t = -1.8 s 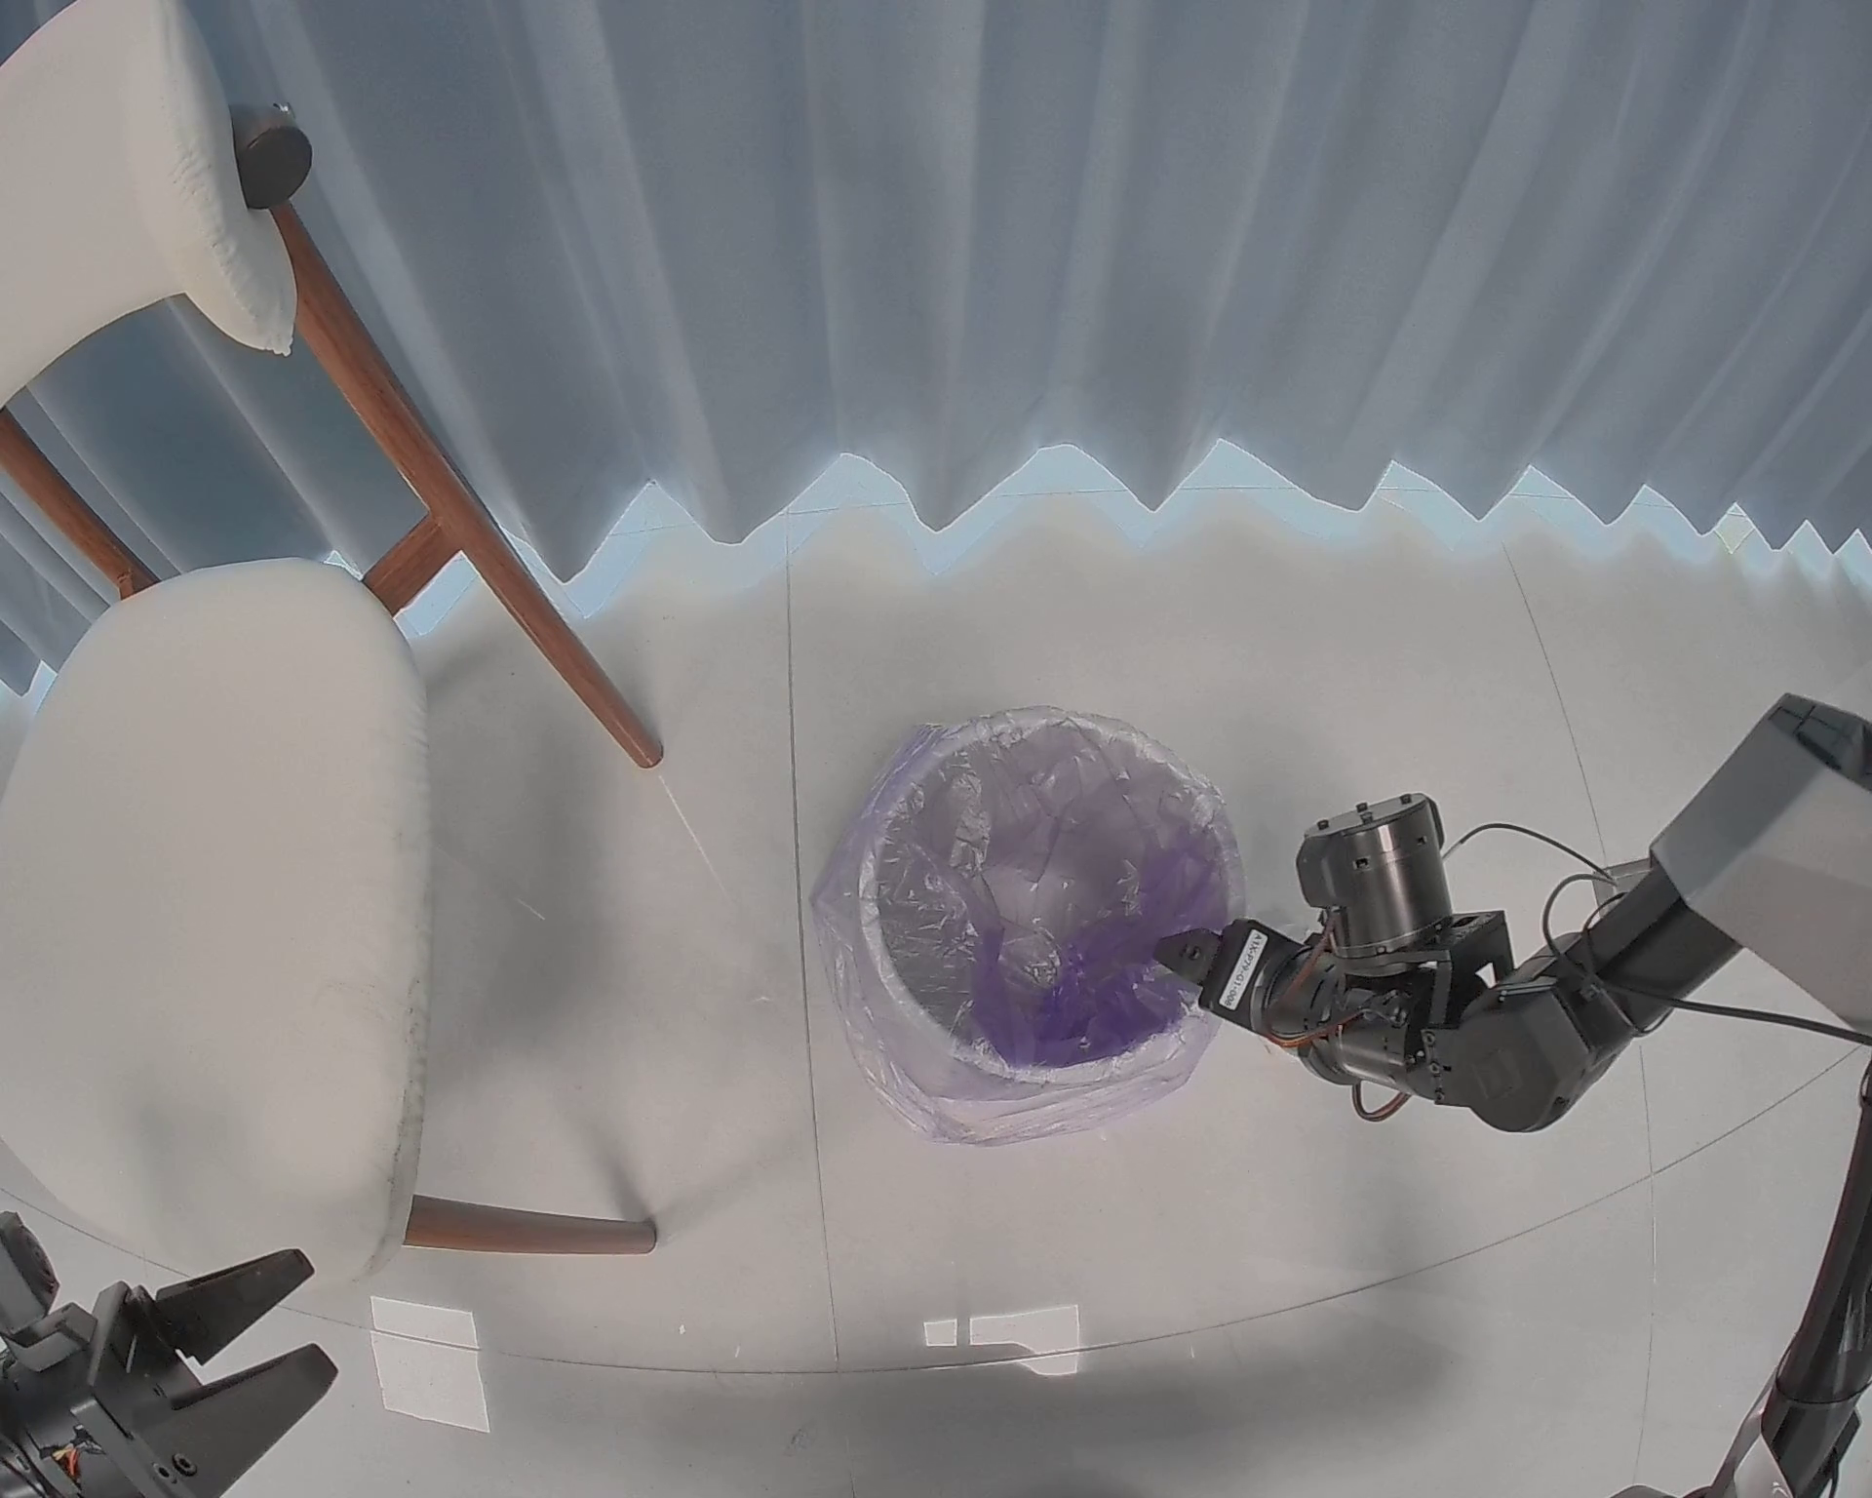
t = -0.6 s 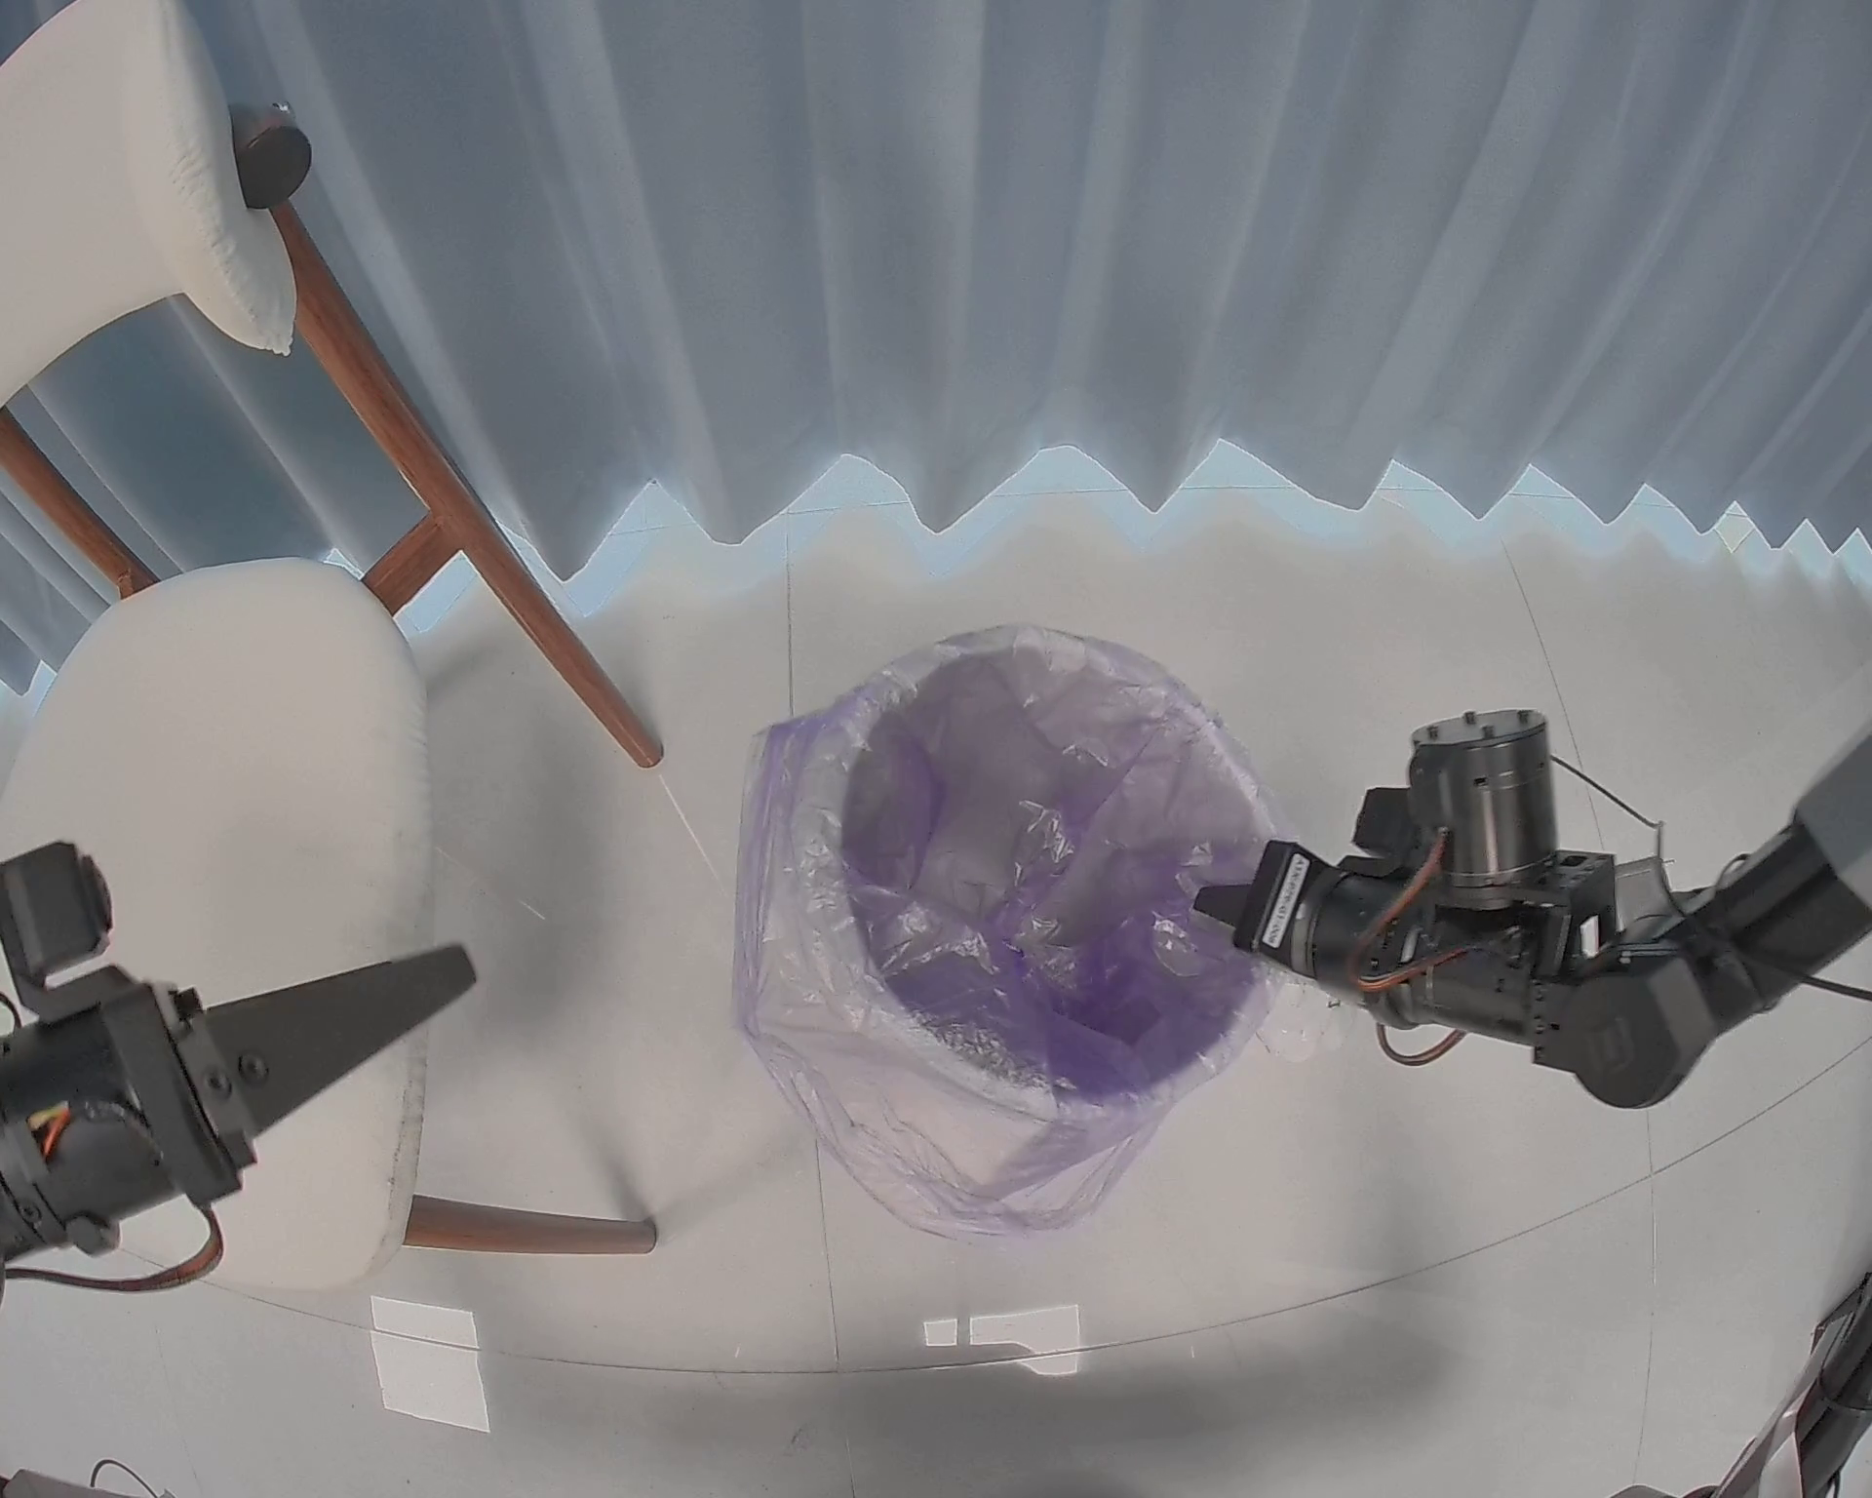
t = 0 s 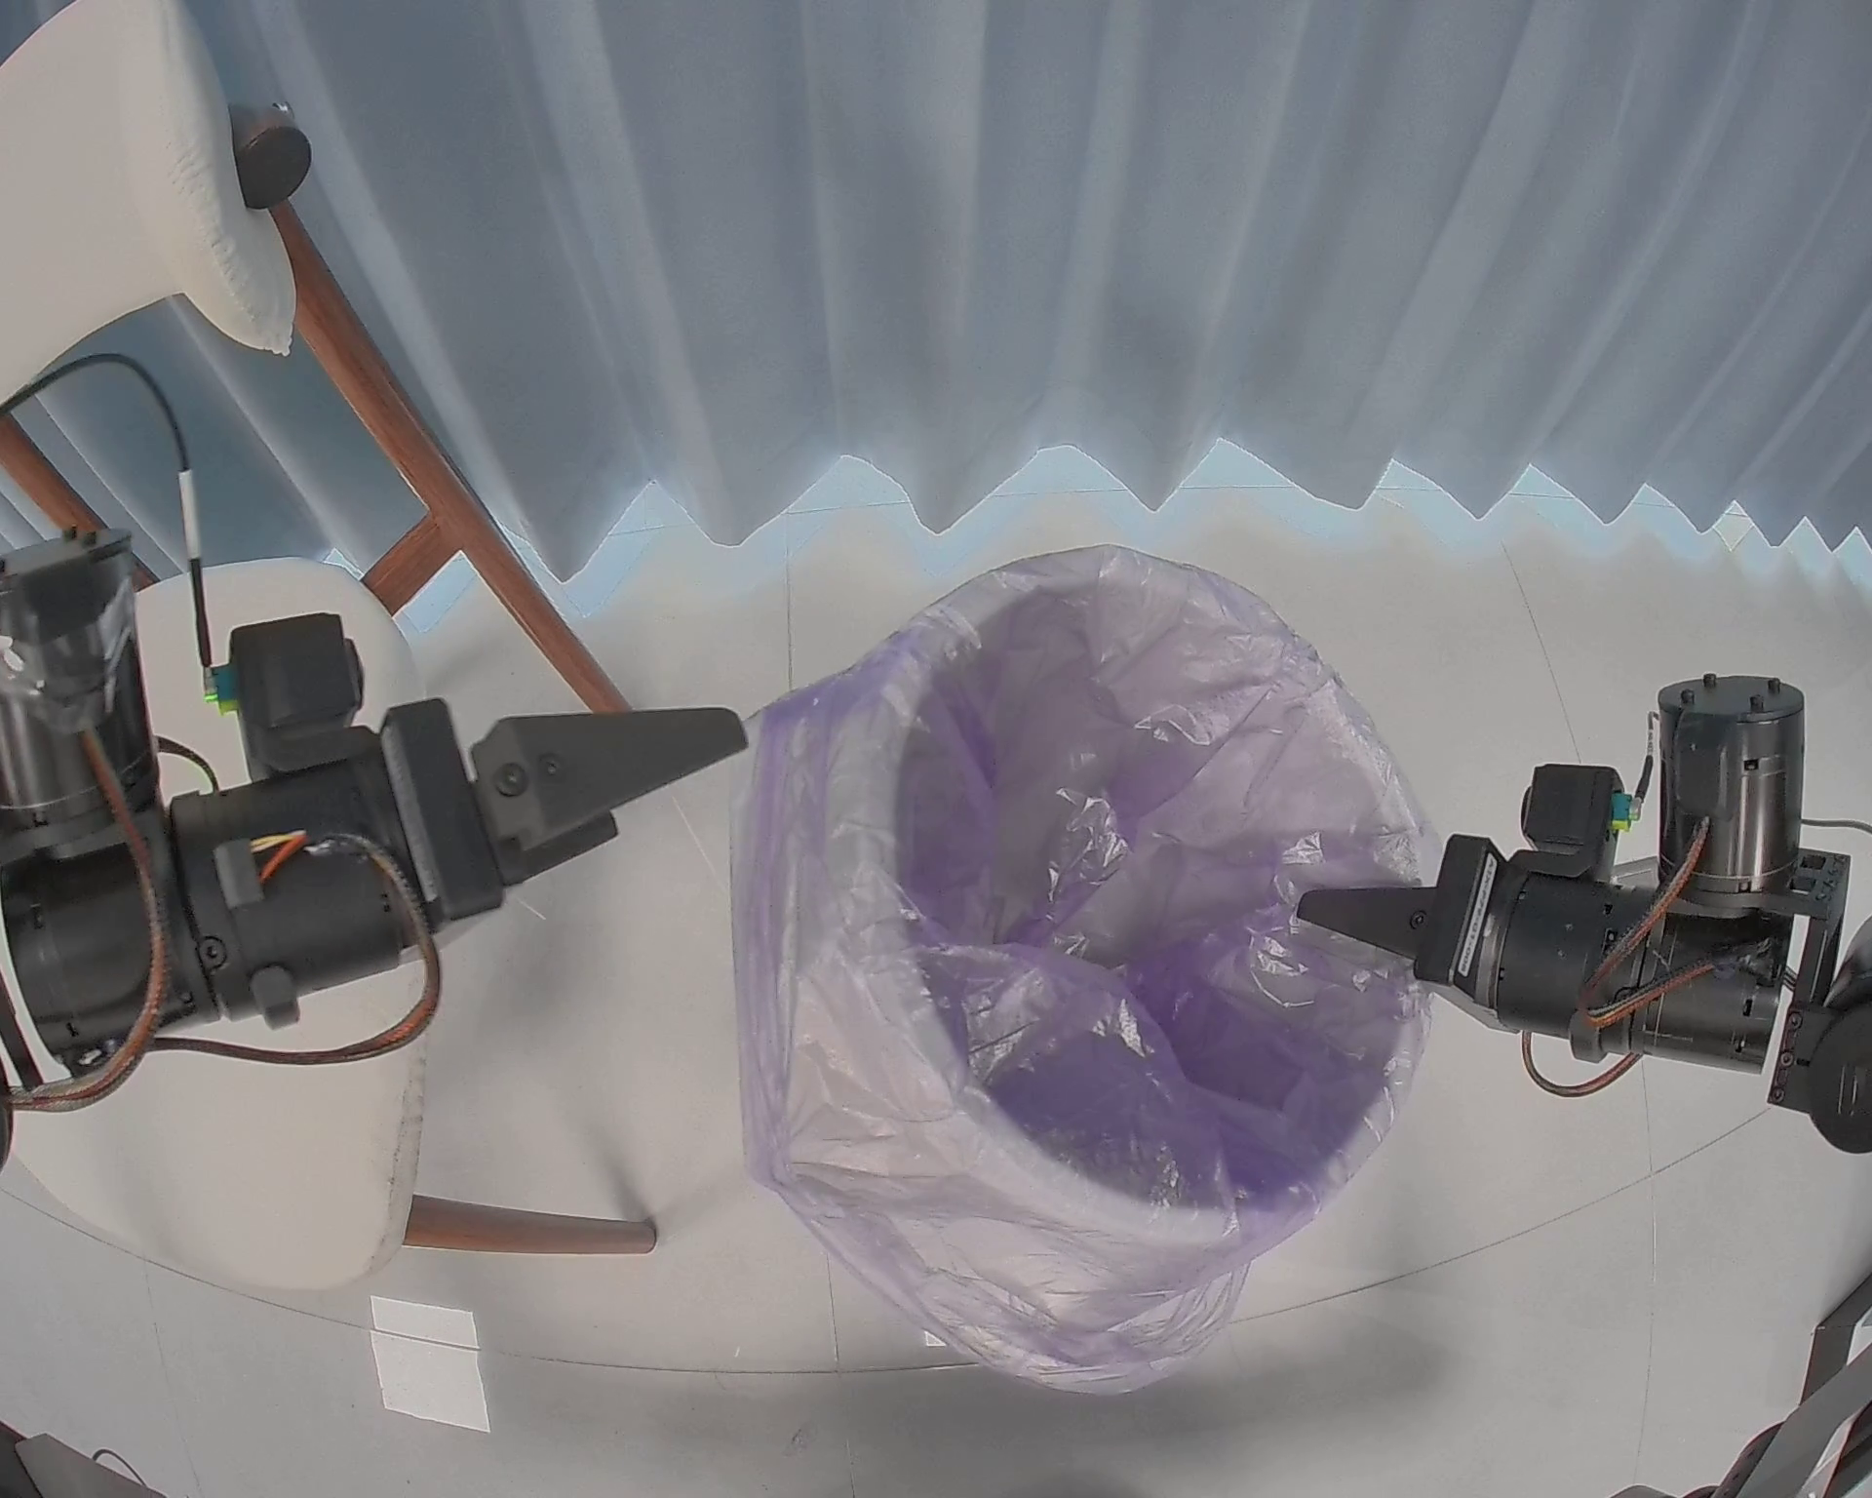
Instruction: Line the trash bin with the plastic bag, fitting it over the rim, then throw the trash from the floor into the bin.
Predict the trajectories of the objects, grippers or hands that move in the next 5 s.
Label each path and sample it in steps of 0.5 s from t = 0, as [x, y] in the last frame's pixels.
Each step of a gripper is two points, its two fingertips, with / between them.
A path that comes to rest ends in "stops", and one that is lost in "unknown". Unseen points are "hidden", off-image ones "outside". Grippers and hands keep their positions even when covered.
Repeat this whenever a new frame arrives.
white trash bin: [1112, 925] [1123, 916] [1118, 921] [1137, 861] [1168, 798] [1182, 803] [1184, 825] [1177, 778] [1182, 733] [1179, 745] [1129, 778]
purple plastic bag: [1073, 963] [1076, 954] [1103, 964] [1126, 897] [1160, 817] [1179, 813] [1177, 831] [1159, 784] [1166, 739] [1167, 755] [1114, 799]
robot's left gripper: [613, 821]/[734, 738] [701, 830]/[845, 761] [661, 901]/[814, 856] [653, 932]/[804, 895] [620, 956]/[768, 930] [669, 811]/[797, 778] [784, 904]/[939, 942] [771, 973]/[938, 989] [731, 1049]/[898, 1067] [646, 1017]/[803, 1024] [402, 955]/[521, 925]
robot's right gripper: [1311, 915]/[1324, 923] [1310, 900]/[1324, 908] [1319, 825]/[1331, 838] [1356, 737]/[1366, 755] [1406, 665]/[1414, 685] [1410, 694]/[1419, 713] [1392, 712]/[1402, 730] [1387, 685]/[1397, 703] [1397, 624]/[1406, 644] [1381, 687]/[1392, 704] [1294, 757]/[1305, 771]

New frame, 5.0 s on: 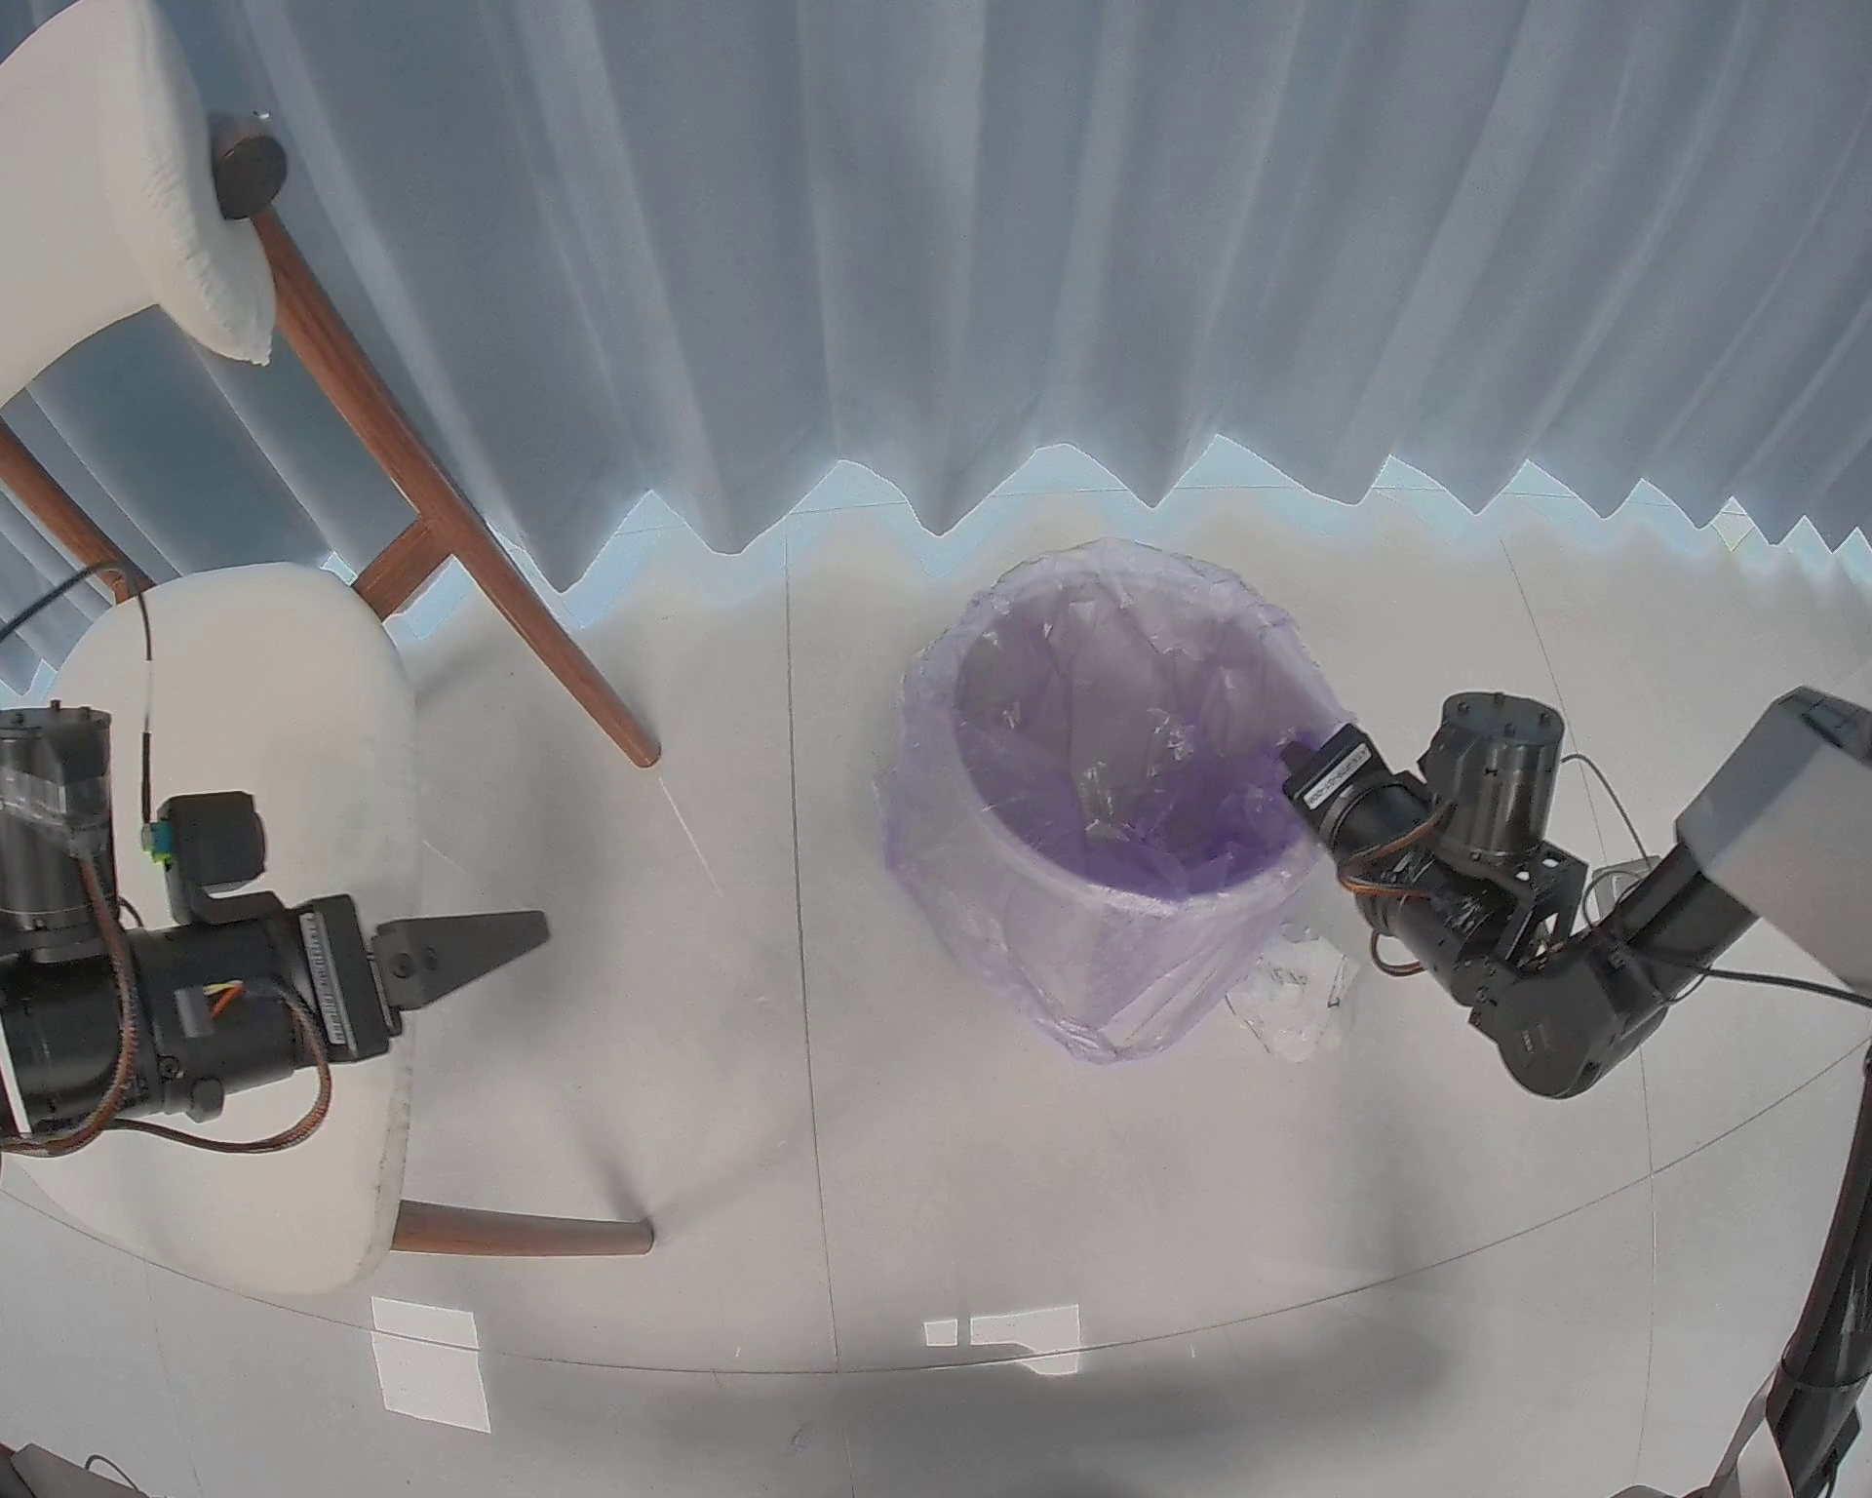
white trash bin: [1129, 778] [1068, 842] [1042, 913] [1038, 927] [1038, 927] [1038, 927] [1038, 927] [1041, 939] [1045, 974] [1017, 930] [960, 954]
purple plastic bag: [1114, 799] [1054, 865] [1030, 941] [1027, 957] [1027, 957] [1027, 957] [1027, 957] [1030, 968] [1038, 999] [1004, 932] [941, 954]
white chair with wooden legs: [240, 693] [211, 708] stops
robot's left gripper: [402, 955]/[521, 925] [248, 965]/[338, 911] [330, 924]/[394, 862] [517, 982]/[629, 946] [787, 1082]/[930, 976] [894, 1111]/[1032, 1016] [902, 1119]/[1029, 1032] [927, 1069]/[942, 1058] [854, 967]/[873, 966] [858, 810]/[876, 816] [858, 829]/[897, 855]
robot's right gripper: [1294, 757]/[1305, 771] [1221, 834]/[1231, 846] [1177, 837]/[1254, 918] [1287, 816]/[1368, 901] [1496, 764]/[1553, 870] [1530, 832]/[1581, 932] [1531, 849]/[1580, 949] [1541, 839]/[1580, 946] [1543, 839]/[1580, 947] [1543, 872]/[1581, 977] [1528, 886]/[1567, 988]

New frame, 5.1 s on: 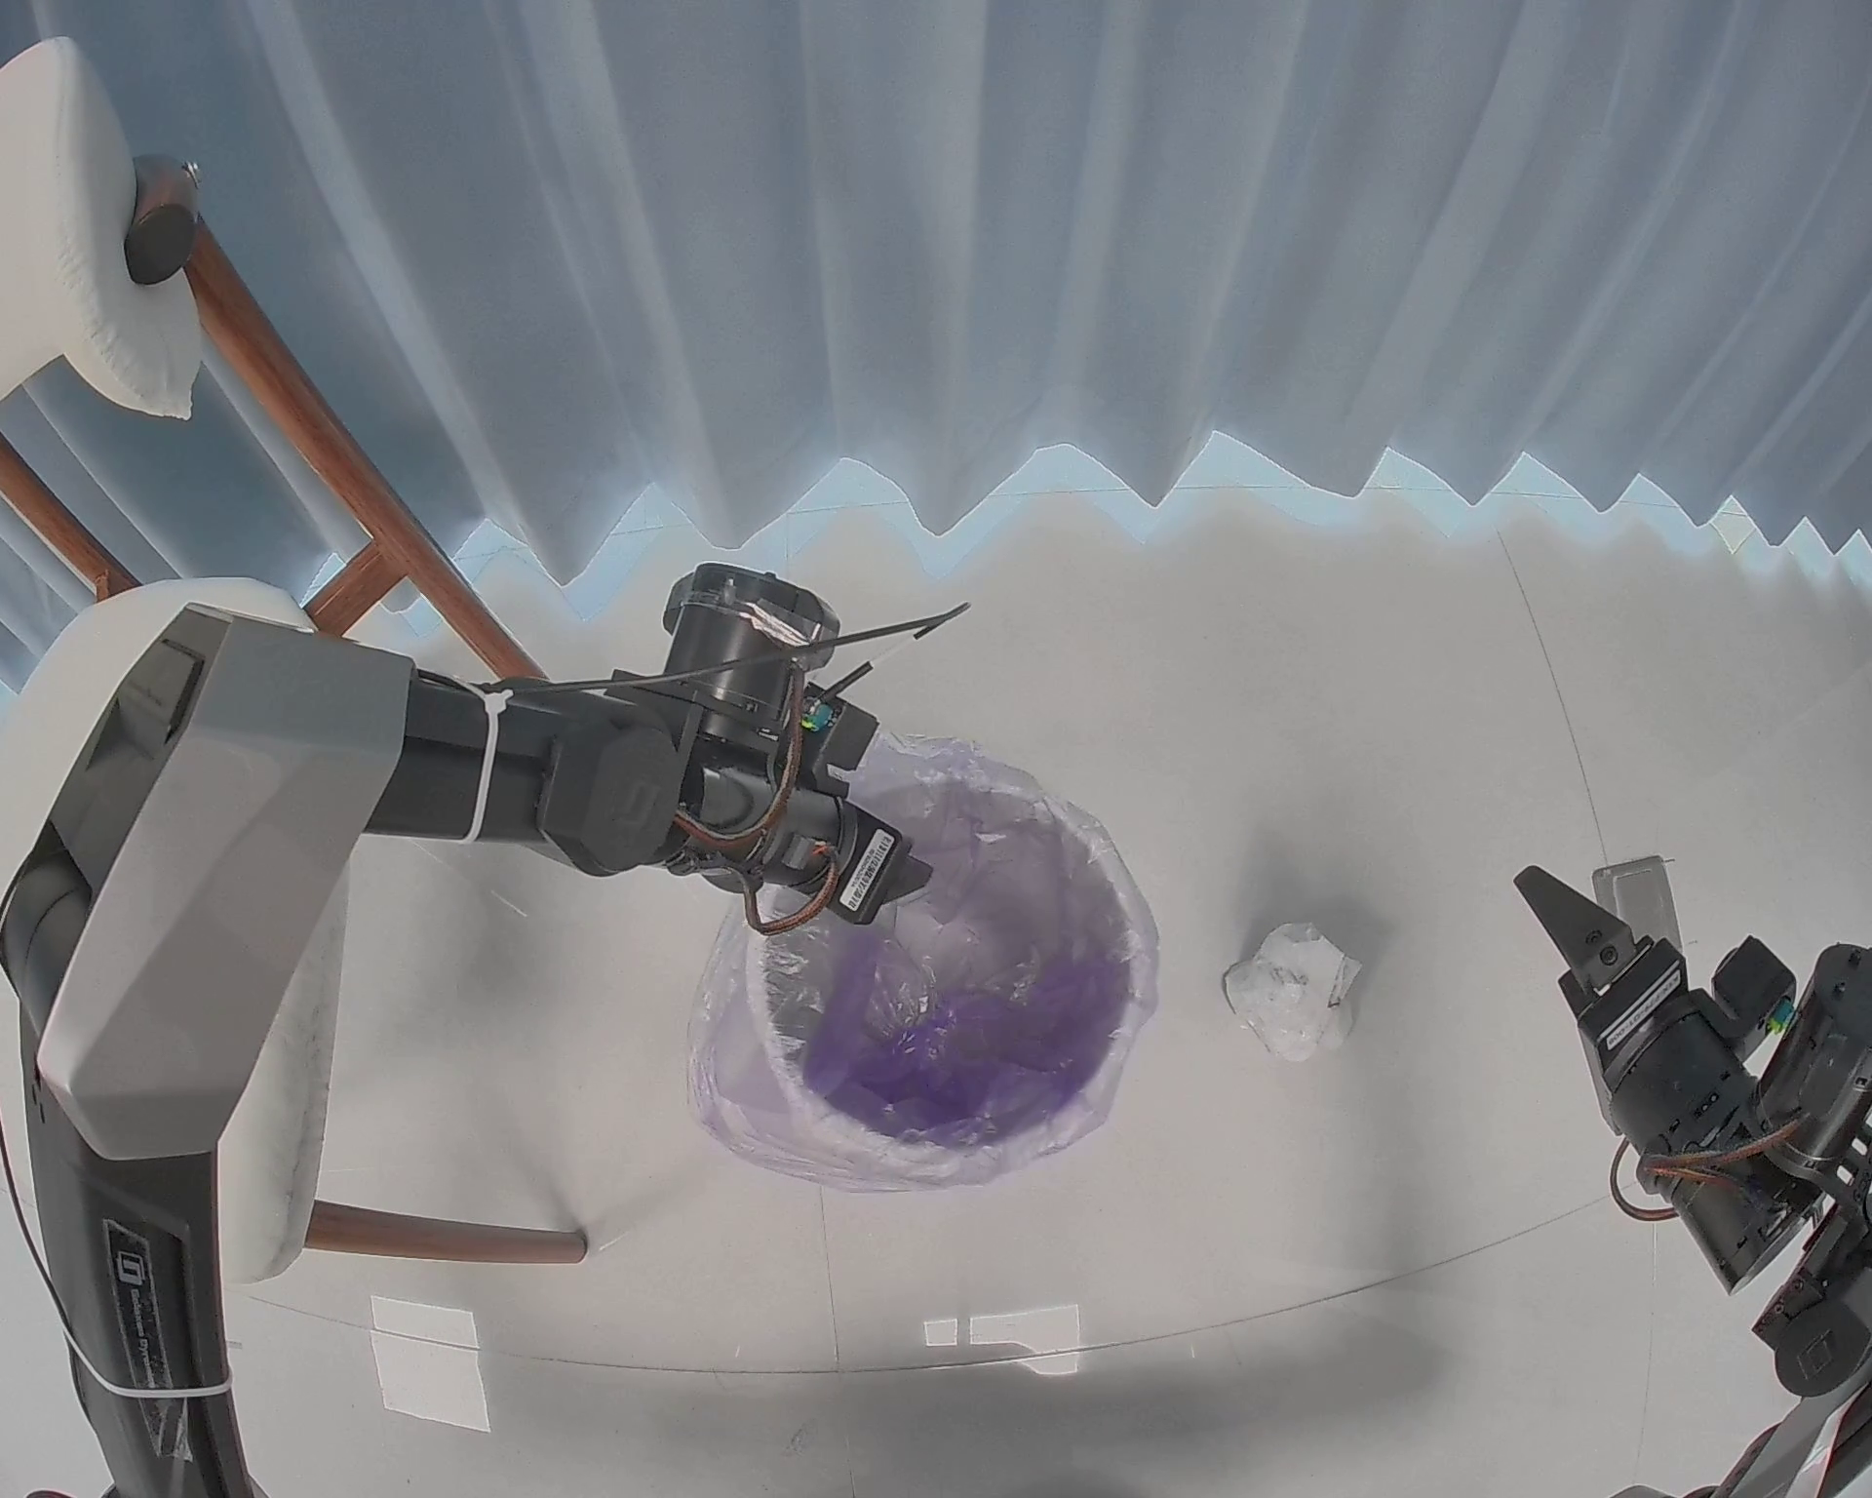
white trash bin: [948, 963] [916, 936] [880, 919] [880, 919] [880, 919] [887, 924] [934, 940] [1028, 912] [1047, 907] stops
purple plastic bag: [927, 963] [901, 939] [875, 925] [875, 925] [875, 925] [882, 935] [928, 970] [1023, 935] [1041, 927] stops
robot's left gripper: [835, 821]/[921, 873] [783, 788]/[918, 847] [766, 725]/[910, 770] [661, 850]/[826, 885] [550, 1026]/[708, 1036] [516, 956]/[634, 891] [600, 959]/[730, 906] [714, 1034]/[863, 1012] [718, 1068]/[870, 1049] [768, 1067]/[906, 1059] [772, 1008]/[894, 990]
robot's right gripper: [1528, 887]/[1566, 989] [1526, 889]/[1565, 991] [1454, 896]/[1501, 990] [1244, 892]/[1344, 975] [1046, 956]/[1180, 993] [1020, 987]/[1064, 998] [1110, 920]/[1130, 925] [1180, 857]/[1266, 885] [1297, 708]/[1389, 777] [1437, 502]/[1510, 605] [1492, 457]/[1558, 571]

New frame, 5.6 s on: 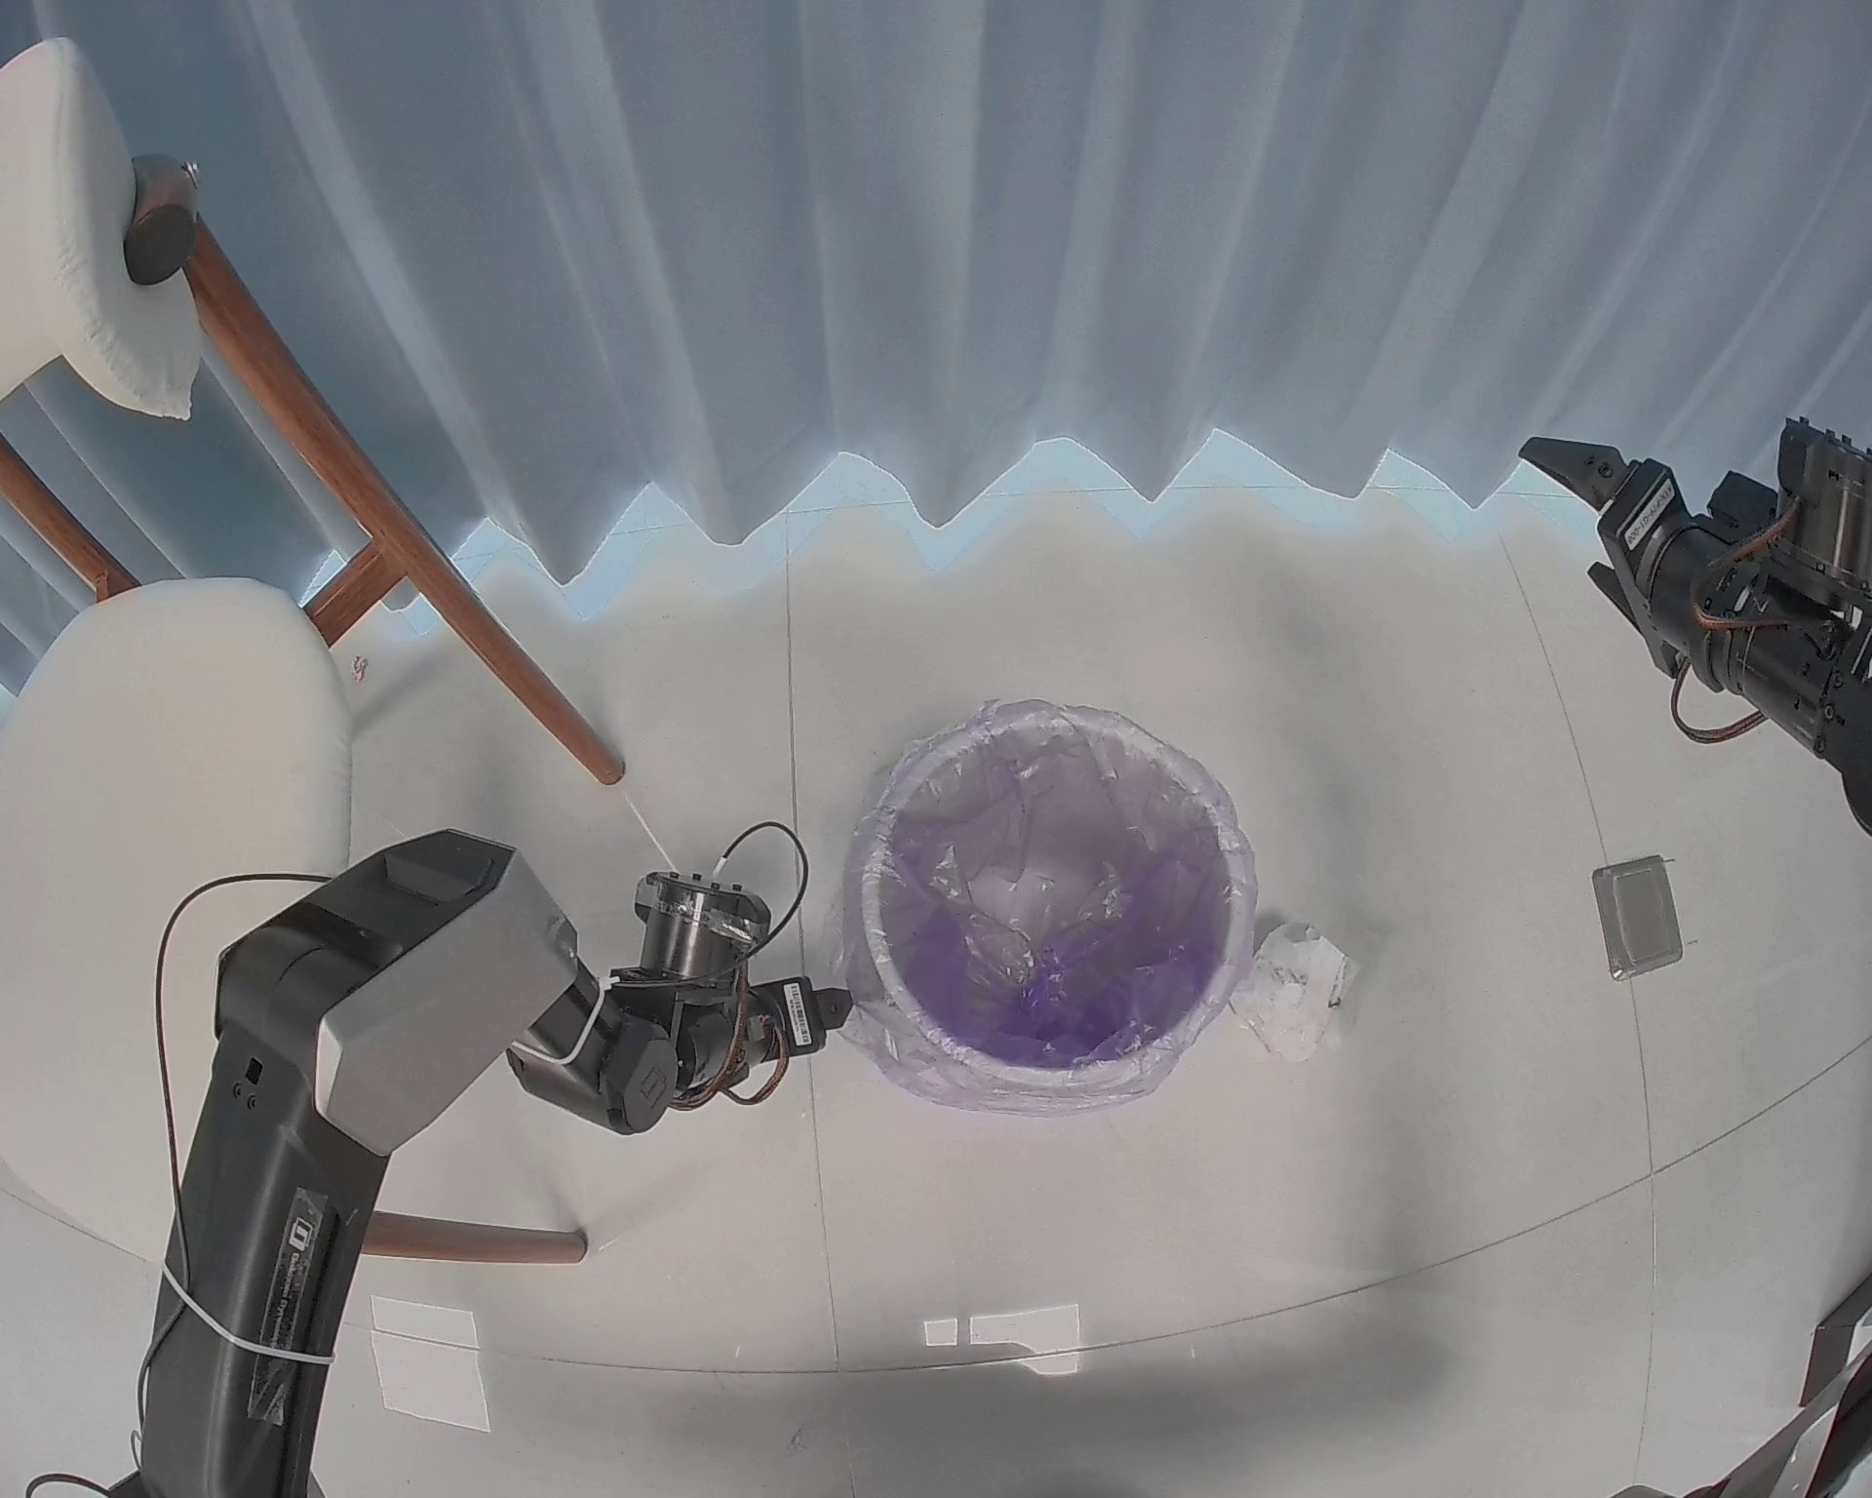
white trash bin: [1056, 901] [1056, 901] [1056, 901] [1056, 901] [1056, 901] [1056, 901] [1056, 898] [1056, 887] [1054, 835] [1053, 813] [1053, 805]
purple plastic bag: [1047, 907] [1045, 908] [1042, 910] [1044, 910] [1047, 910] [1050, 910] [1049, 908] [1046, 901] [1042, 852] [1041, 832] [1043, 825]
crumpled white paper: [1293, 992] [1293, 992] [1293, 992] [1293, 992] [1293, 992] [1293, 992] [1293, 992] [1293, 992] [1288, 950] [1287, 931] [1287, 925]
white chair with wooden legs: [205, 711] [205, 711] [205, 711] [205, 711] [205, 711] [205, 711] [205, 711] [205, 711] [216, 657] [221, 636] [222, 629]
robot's left gripper: [732, 1023]/[844, 1001] [724, 1011]/[842, 989] [720, 1107]/[855, 1107] [856, 1085]/[996, 1120] [922, 1077]/[1052, 1111] [871, 1184]/[995, 1216] [894, 1098]/[1025, 1117] [764, 949]/[901, 925] [420, 850]/[498, 776] [317, 857]/[374, 775] [311, 868]/[368, 788]
robot's right gripper: [1531, 462]/[1596, 581] [1583, 487]/[1646, 610] [1658, 583]/[1723, 708] [1721, 619]/[1782, 744] [1727, 624]/[1787, 747] [1723, 636]/[1783, 759] [1695, 718]/[1764, 824] [1523, 937]/[1618, 984] [1235, 1099]/[1348, 1101] [1105, 1128]/[1219, 1120] [1092, 1003]/[1200, 1009]

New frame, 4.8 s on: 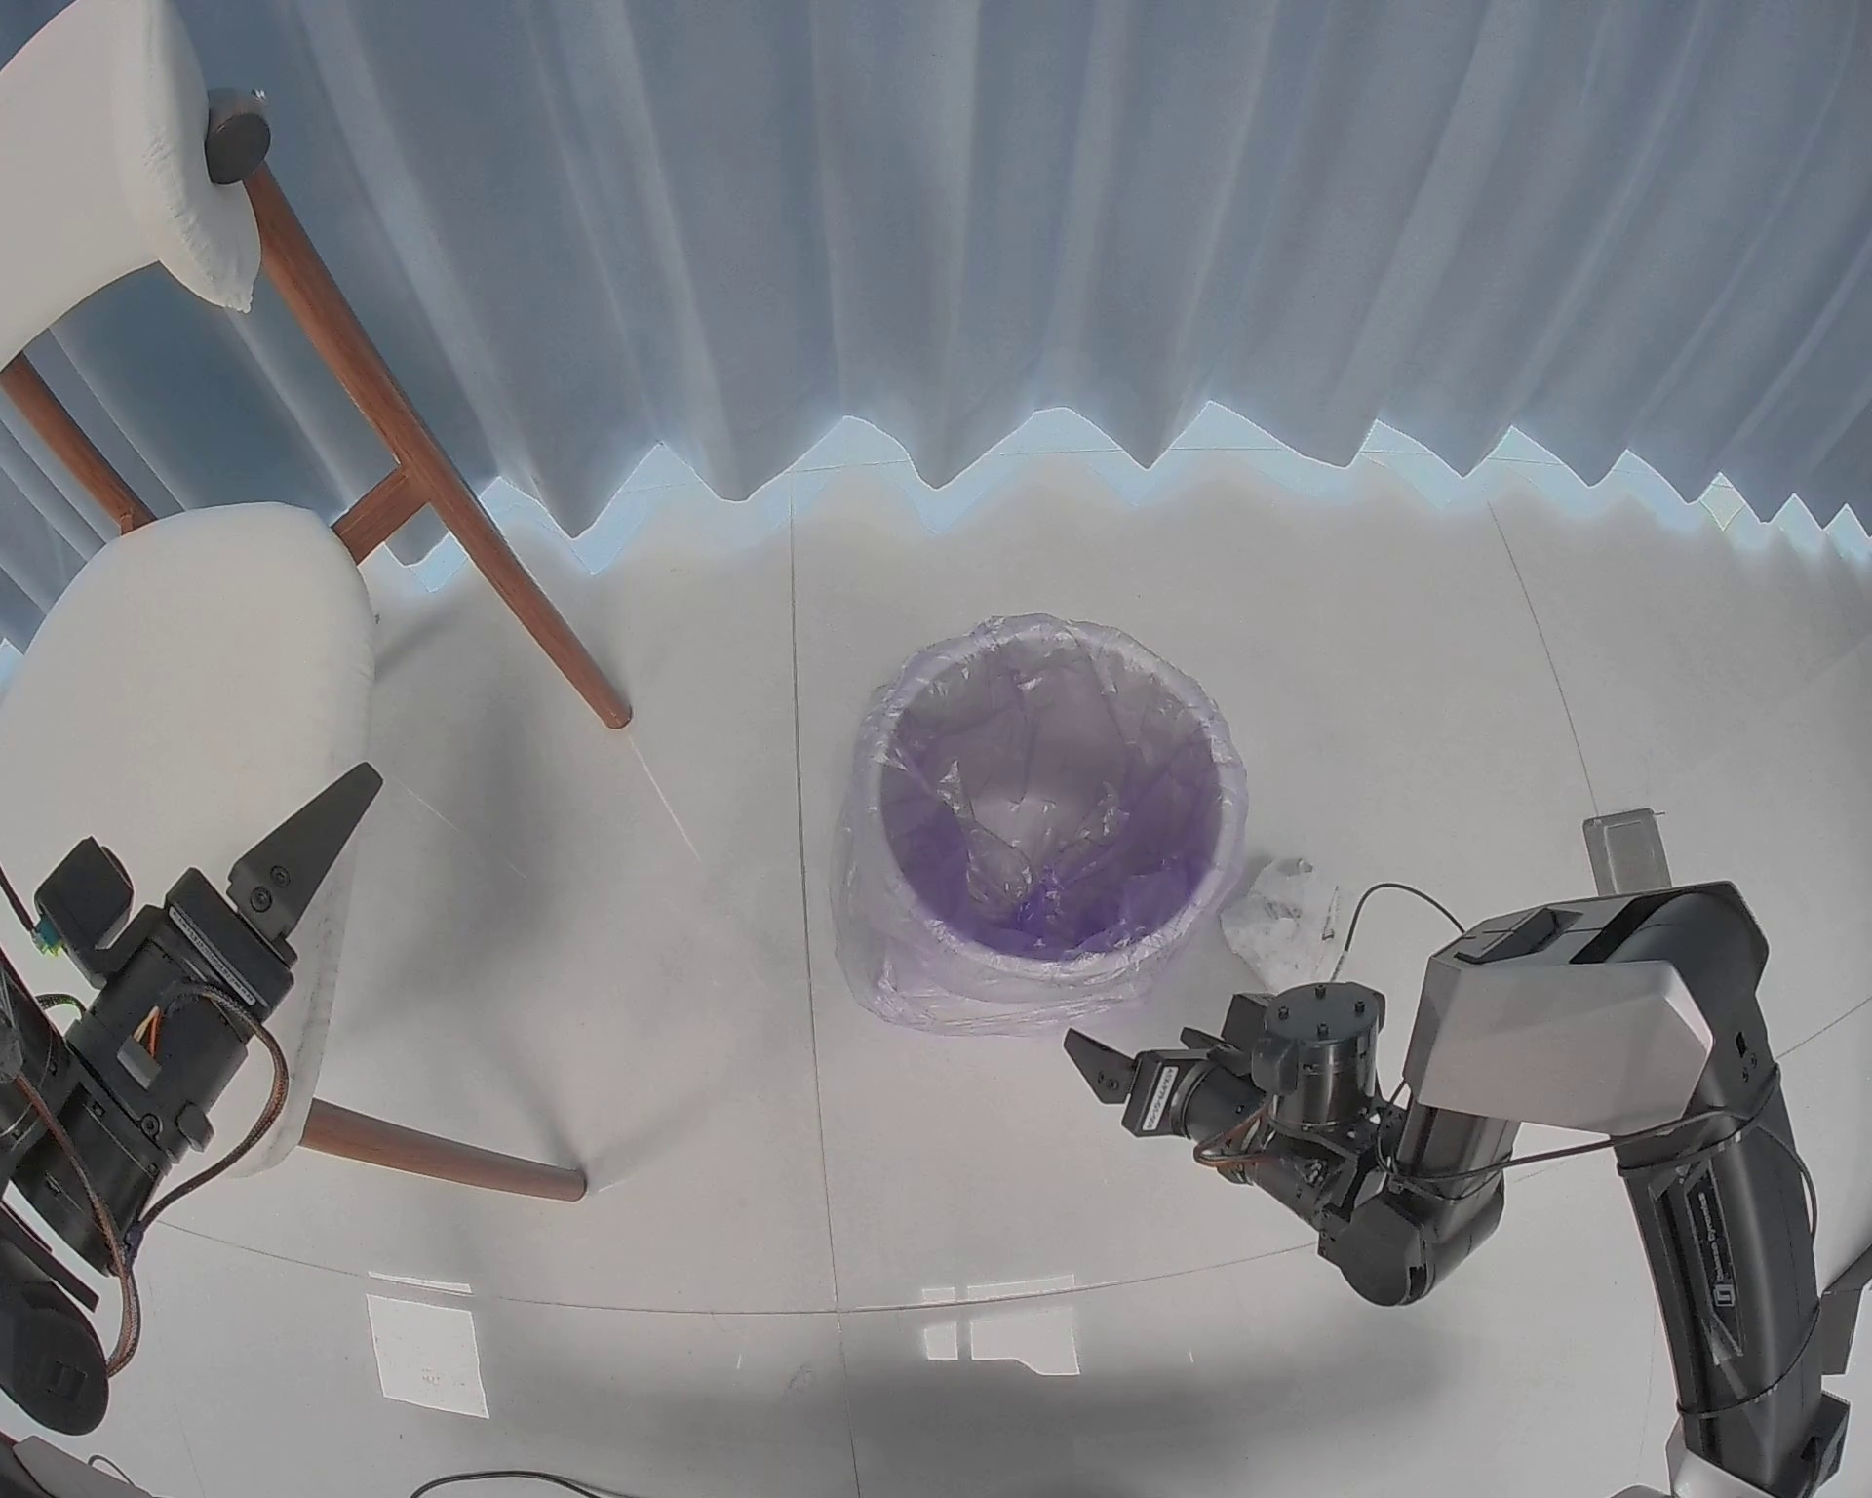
white trash bin: [1053, 805] [1053, 805] [1053, 805] [1053, 805] [1053, 808] [1056, 866] [1059, 942] stops
purple plastic bag: [1041, 825] [1047, 825] [1050, 828] [1050, 831] [1050, 834] [1053, 883] [1056, 954] stops
crumpled white paper: [1287, 925] [1287, 925] [1287, 925] [1287, 925] [1287, 927] [1291, 973] [1299, 1033] [1299, 1037] [1312, 1051] [1372, 1000] [1336, 895]
white chair with wooden legs: [222, 629] [222, 629] [222, 629] [222, 629] [221, 632] [210, 687] [196, 767] stops
robot's left gripper: [313, 863]/[370, 782] [306, 894]/[368, 824] [292, 902]/[355, 832] [279, 896]/[356, 841] [210, 893]/[292, 835] [170, 898]/[268, 860] [174, 877]/[275, 851] [208, 1094]/[322, 1130] [120, 1228]/[233, 1261] [93, 1256]/[201, 1279] [72, 1255]/[173, 1273]
robot's right gripper: [1078, 1043]/[1188, 1044] [1131, 999]/[1234, 1009] [1142, 1014]/[1247, 1025] [1219, 1095]/[1335, 1098] [1527, 1036]/[1625, 1068] [1543, 1018]/[1637, 1054] [1419, 932]/[1511, 959] [1294, 968]/[1387, 984] [1306, 1001]/[1314, 1002] [1414, 966]/[1420, 969] [1397, 773]/[1404, 776]

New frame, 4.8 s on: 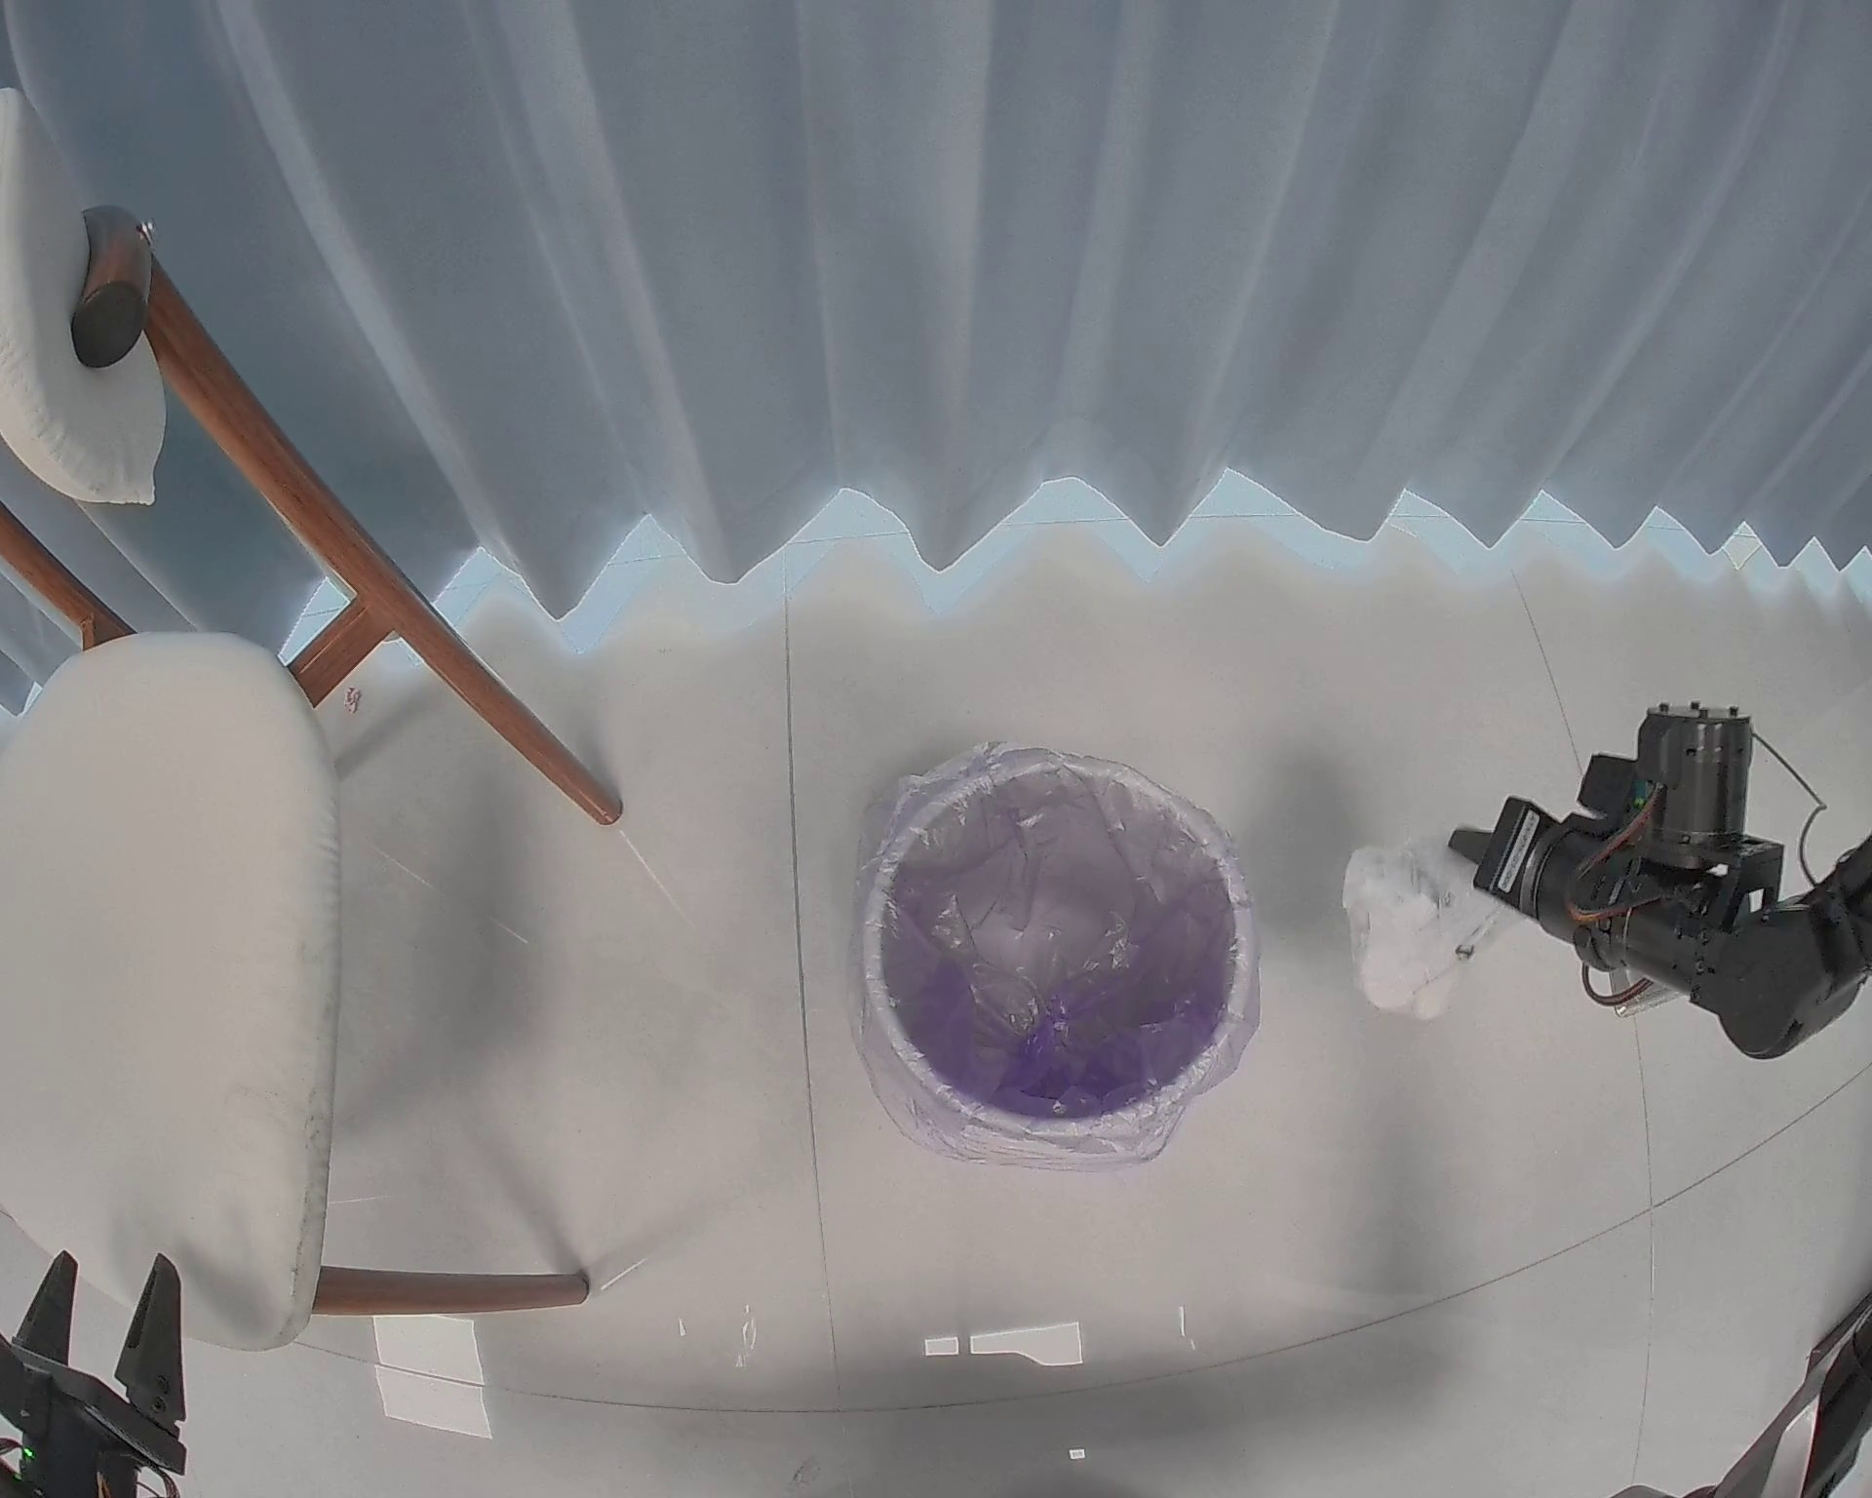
crumpled white paper: [1422, 925] [1237, 860] [1177, 895] [1116, 929] [1063, 960] [1050, 968] stops
robot's left gripper: [73, 1259]/[170, 1267] [119, 1262]/[253, 1344] stops
robot's right gripper: [1458, 850]/[1465, 854] [1278, 773]/[1286, 775] [1146, 830]/[1155, 829] [1122, 914]/[1130, 912] [1065, 912]/[1145, 892] [1147, 762]/[1271, 746] [1614, 758]/[1710, 773] [1769, 1025]/[1856, 1012] [1722, 1263]/[1821, 1199] [1790, 1208]/outside [1727, 1263]/[1832, 1191]

